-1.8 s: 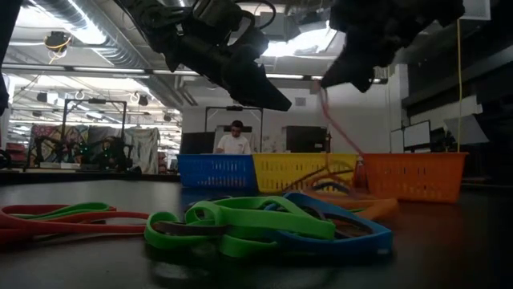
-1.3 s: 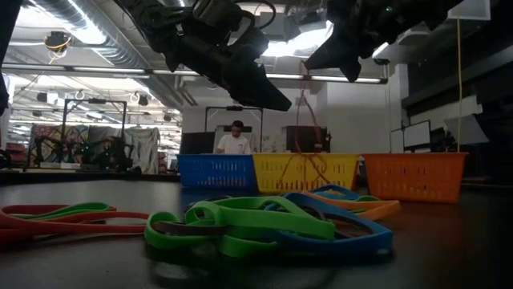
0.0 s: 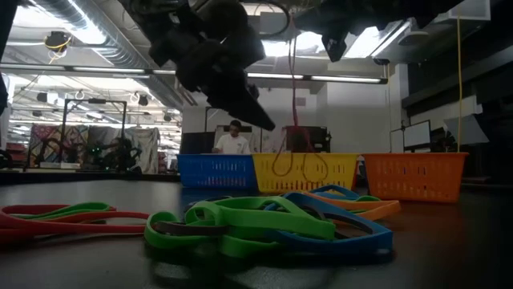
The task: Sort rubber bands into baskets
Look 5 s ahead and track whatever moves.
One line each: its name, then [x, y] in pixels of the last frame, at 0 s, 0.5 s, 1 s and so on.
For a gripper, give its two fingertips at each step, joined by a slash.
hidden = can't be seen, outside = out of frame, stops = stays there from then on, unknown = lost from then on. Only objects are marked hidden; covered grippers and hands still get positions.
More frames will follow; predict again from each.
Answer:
thin red rubber band: [298, 120] [289, 120] [267, 126] [221, 166] [205, 184] [219, 172] [271, 134] [330, 95] [312, 113] [301, 129] hidden
robot's left gripper: [273, 127]/[269, 123] [284, 134]/[281, 131] [262, 155]/[262, 155] [155, 197]/[155, 197] [160, 197]/[159, 197] [188, 178]/[188, 178] [269, 104]/[269, 104] [315, 55]/[315, 55] [307, 71]/[307, 71] [306, 100]/[306, 100] [307, 107]/[307, 107]
robot's right gripper: [296, 25]/[296, 25] [295, 25]/[295, 25] [296, 25]/[296, 25] [298, 41]/[298, 41] [310, 72]/[310, 73] [311, 67]/[310, 76] [338, 44]/[329, 61] [389, 19]/[369, 43] outside/[402, 29] [431, 7]/[402, 35] [434, 16]/[406, 42]

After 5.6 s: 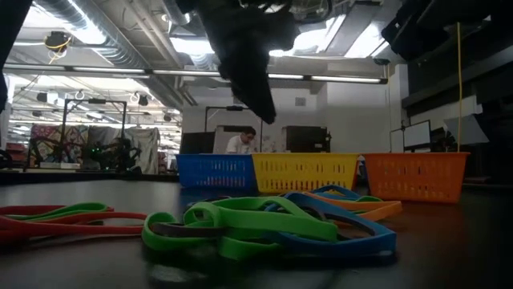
black rubber band: hidden hidden hidden hidden [281, 175] [297, 144] [323, 99] [321, 87] [320, 123] hidden hidden
robot's left gripper: [272, 121]/[273, 116] [263, 152]/[268, 145] [262, 202]/[270, 200] [264, 200]/[264, 200] [282, 155]/[282, 155] [292, 95]/[292, 95] [311, 50]/[311, 50] [316, 46]/[316, 46] [314, 97]/[314, 97] [312, 124]/[317, 124] [298, 103]/[302, 100]
robot's right gripper: [418, 30]/[395, 51] [376, 44]/[365, 56] [373, 47]/[363, 57] [373, 47]/[363, 57] [374, 48]/[364, 58] [372, 47]/[363, 56] [348, 20]/[345, 30] outside outside outside/[378, 7] [409, 103]/[379, 106]

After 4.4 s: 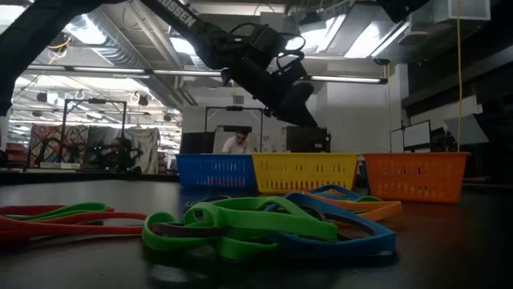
orange rubber band: [341, 196] [341, 196] [341, 196] [341, 196] [341, 196] [340, 192] [337, 171] [333, 150] [317, 131] [251, 121] hidden
blue rubber band: [333, 193] [333, 193] [333, 193] [334, 191] [334, 192] [332, 192] [324, 185] [315, 178] [303, 175] [277, 188] [266, 193]
robot's left gripper: [313, 124]/[315, 124] [303, 109]/[309, 107] [284, 80]/[285, 75] [273, 55]/[269, 47] [274, 52]/[270, 43] [274, 52]/[270, 43] [274, 52]/[270, 43] [249, 49]/[243, 40] outside [170, 15]/[163, 1] [170, 14]/outside
robot's right gripper: outside/[378, 3] [410, 78]/[381, 85] [396, 132]/[367, 136] [418, 217]/[386, 210] [409, 207]/[377, 201] [404, 201]/[374, 194] [403, 213]/[382, 208] [391, 198]/[390, 197] [314, 91]/[314, 91] [244, 80]/[244, 80] [240, 131]/[239, 130]

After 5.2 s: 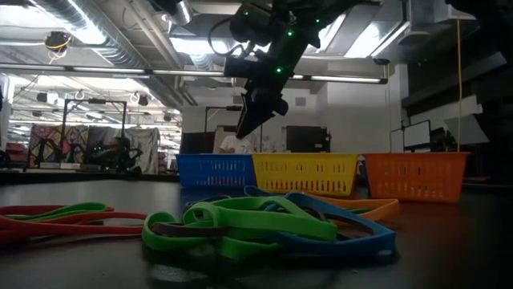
blue rubber band: [266, 193] [266, 193] [266, 193] [266, 194] [265, 187] [262, 149] [258, 111] [256, 106] hidden hidden hidden
robot's left gripper: [172, 14]/outside [206, 27]/[197, 15] [249, 123]/[236, 121] [272, 153]/[261, 147] [265, 201]/[255, 201] [255, 195]/[255, 195] [257, 105]/[257, 105] [249, 109]/[249, 109] [247, 114]/[247, 114] [244, 139]/[244, 141] [248, 140]/[247, 142]
robot's right gripper: [241, 136]/[240, 132] [291, 96]/[288, 93] [327, 63]/[323, 68] [328, 64]/[324, 69] [328, 64]/[324, 68] [329, 62]/[325, 67] [357, 70]/[348, 78] [389, 101]/[373, 110] [411, 119]/[388, 129] [403, 114]/[377, 127] [414, 204]/[379, 204]

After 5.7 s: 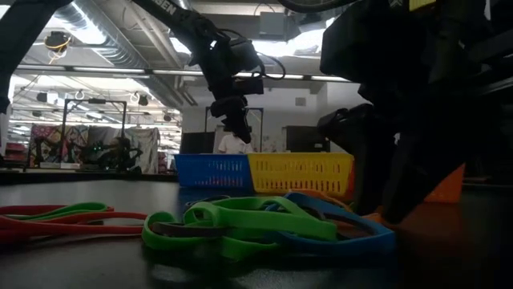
orange rubber band: [346, 209] [305, 174] [263, 140] [233, 120] [228, 127] hidden hidden hidden hidden hidden hidden
red rubber band: [74, 222] [74, 222] [74, 222] [74, 222] [74, 222] [74, 222] [74, 222] [74, 222] [72, 221] [70, 220] [94, 205]
robot's left gripper: [250, 140]/[249, 142] [250, 138]/[248, 140] [221, 101]/[215, 100] [177, 71]/[169, 62] [171, 46]/[160, 31] [175, 10]/outside [139, 65]/[121, 48] [108, 160]/[68, 158] [99, 190]/[44, 192] [63, 228]/[14, 234] [35, 218]/[33, 219]
robot's right gripper: [388, 217]/[363, 215] [364, 201]/[363, 201] [303, 131]/[303, 131] [243, 109]/[243, 109] [238, 109]/[238, 108] [251, 118]/[248, 115] [279, 77]/[275, 76] [296, 68]/[291, 68] [307, 74]/[301, 75] [307, 74]/[301, 75] [311, 76]/[305, 77]

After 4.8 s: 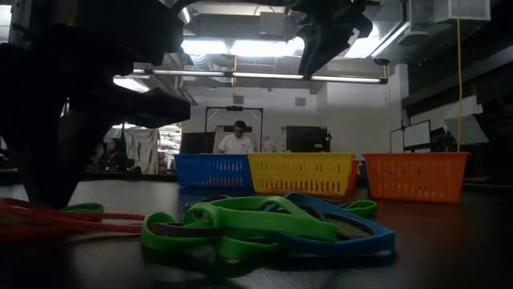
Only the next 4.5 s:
red rubber band: [69, 219] [132, 183] [229, 136] [312, 110] [303, 127] hidden hidden hidden hidden hidden
robot's left gripper: [35, 233]/[28, 234] [88, 148]/[88, 148] [238, 74]/[238, 74] [300, 50]/[300, 50] [296, 98]/[296, 98] [293, 116]/[293, 116] [300, 108]/[299, 105] [263, 130]/[255, 126] [240, 194]/[225, 191] [245, 215]/[232, 215]
robot's right gripper: [307, 74]/[301, 75] [325, 74]/[318, 75] [347, 56]/[340, 59] [359, 50]/[351, 56] [359, 49]/[351, 55] [358, 49]/[350, 55] [358, 49]/[350, 55] [358, 49]/[350, 55] [356, 48]/[348, 55] [349, 46]/[342, 52]

